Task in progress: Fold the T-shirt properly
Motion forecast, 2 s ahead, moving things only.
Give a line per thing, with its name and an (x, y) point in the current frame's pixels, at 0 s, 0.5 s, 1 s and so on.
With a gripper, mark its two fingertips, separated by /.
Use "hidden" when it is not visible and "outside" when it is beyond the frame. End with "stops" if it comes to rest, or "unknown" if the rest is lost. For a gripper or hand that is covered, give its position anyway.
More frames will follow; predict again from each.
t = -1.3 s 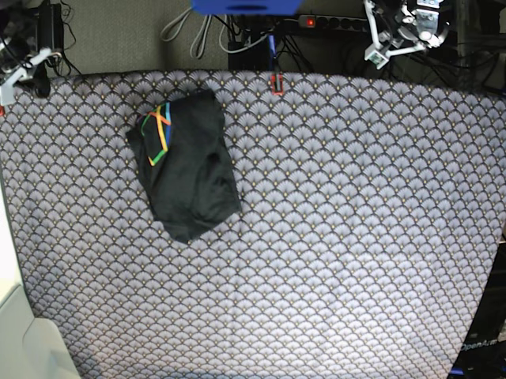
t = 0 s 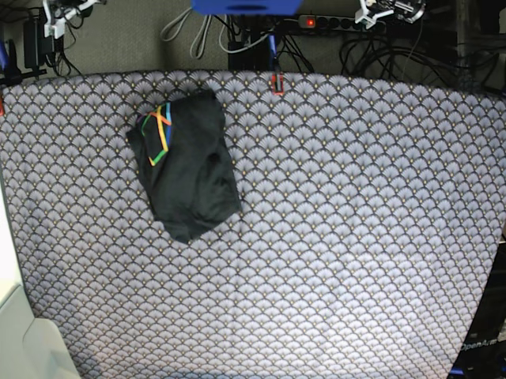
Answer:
robot's left gripper: outside (352, 2)/(351, 1) (344, 6)/(343, 6) (345, 15)/(344, 15) (355, 15)/(354, 15)
robot's right gripper: (90, 13)/(89, 12) outside (138, 15)/(137, 15) (138, 12)/(137, 12) (146, 4)/(145, 4)

